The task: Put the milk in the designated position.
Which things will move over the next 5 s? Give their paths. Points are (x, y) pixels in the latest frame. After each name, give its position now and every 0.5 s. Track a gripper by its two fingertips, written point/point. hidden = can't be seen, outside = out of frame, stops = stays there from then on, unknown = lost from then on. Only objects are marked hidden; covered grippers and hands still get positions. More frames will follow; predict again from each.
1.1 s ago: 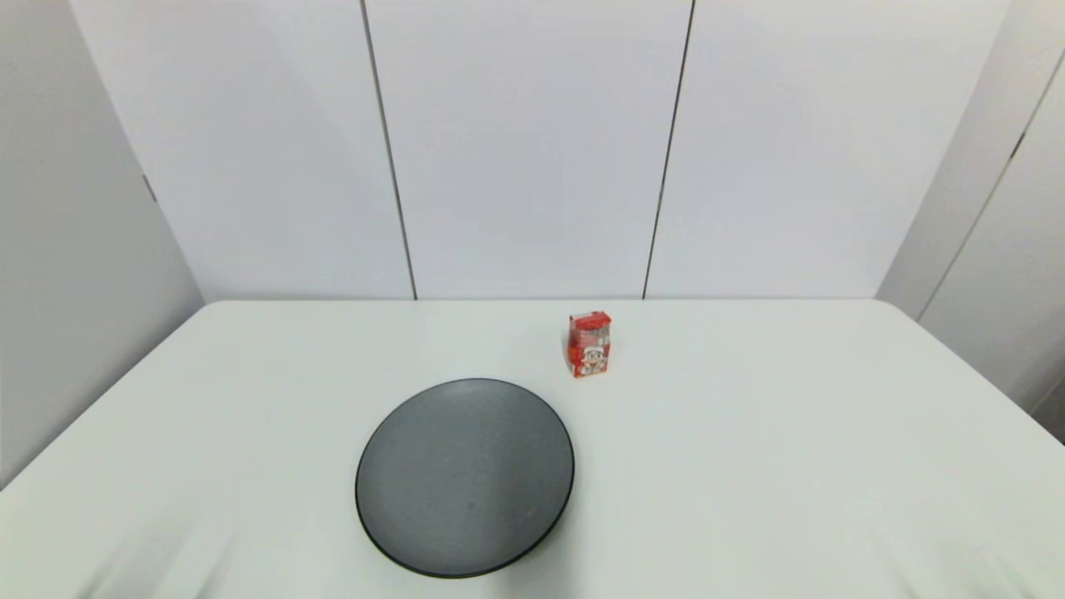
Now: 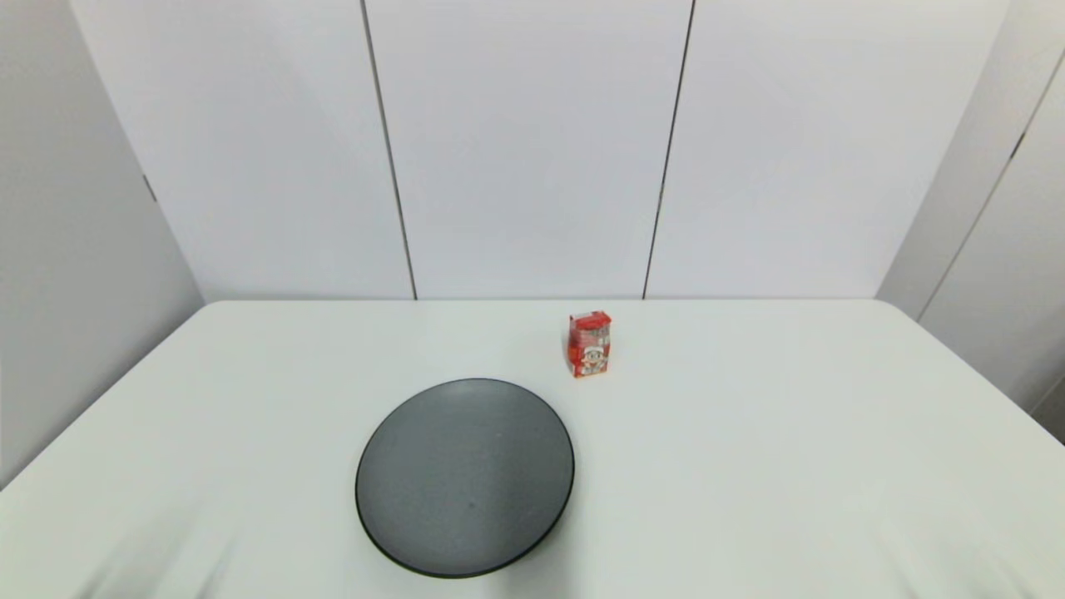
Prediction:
red milk carton: (589, 343) (589, 343) (589, 343) (589, 343) (589, 343) (589, 343) (588, 341) (585, 338) (570, 326) (544, 307) (441, 291)
robot's left gripper: outside (14, 445)/(140, 479) (341, 241)/(394, 292) (530, 244)/(562, 292) (561, 279)/(591, 321) (586, 303)/(617, 346) (588, 311)/(618, 353) (587, 324)/(599, 341) (589, 324)/(595, 332) (573, 294)/(580, 302) (451, 282)/(461, 290)

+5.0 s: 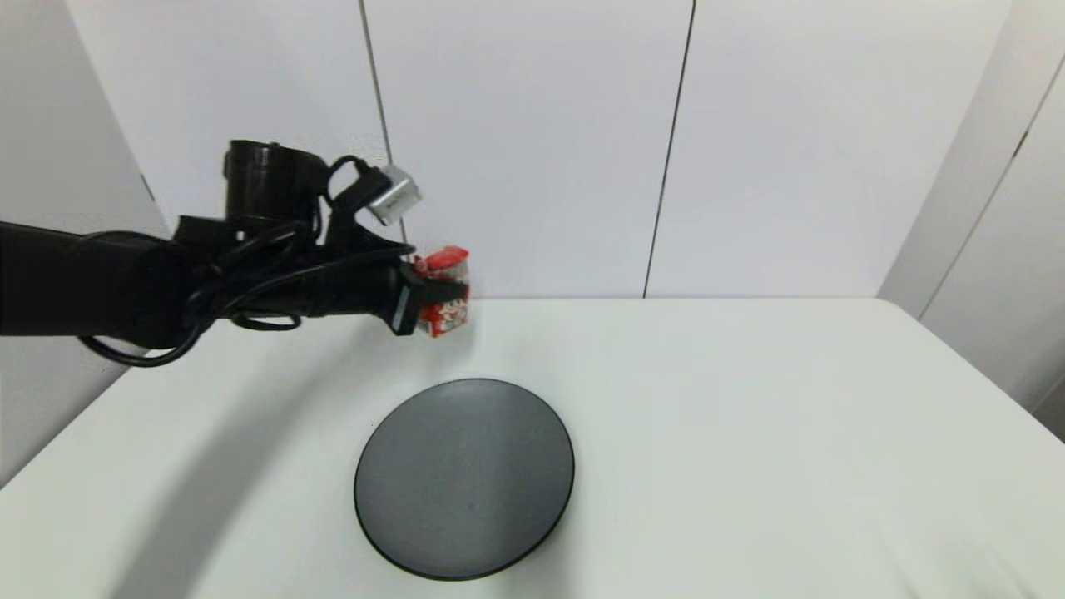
red milk carton: (441, 291) (329, 299) (298, 348) (316, 389) (306, 431) stops
robot's left gripper: (451, 282)/(461, 290) (335, 288)/(350, 293) (300, 336)/(316, 340) (319, 377)/(334, 380) (304, 415)/(333, 422) (281, 399)/(340, 412) (211, 353)/(296, 365) (59, 409)/(179, 420) outside/(83, 580) outside outside

